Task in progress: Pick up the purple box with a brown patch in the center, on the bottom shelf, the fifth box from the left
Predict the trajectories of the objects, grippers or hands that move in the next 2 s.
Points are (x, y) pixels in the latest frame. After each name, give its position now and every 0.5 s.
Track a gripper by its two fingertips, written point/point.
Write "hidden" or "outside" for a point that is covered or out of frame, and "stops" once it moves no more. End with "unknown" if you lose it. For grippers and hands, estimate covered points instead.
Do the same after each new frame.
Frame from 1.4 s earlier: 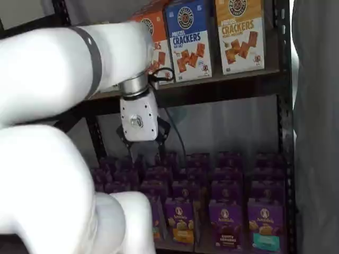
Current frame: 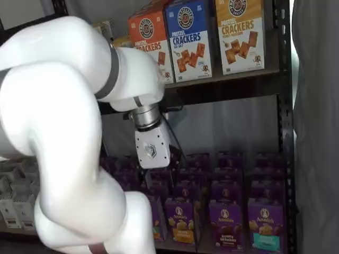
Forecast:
gripper: (151, 184)/(175, 181) (163, 194)/(187, 194) (175, 201)/(198, 201) (182, 202)/(204, 202) (188, 205)/(209, 205)

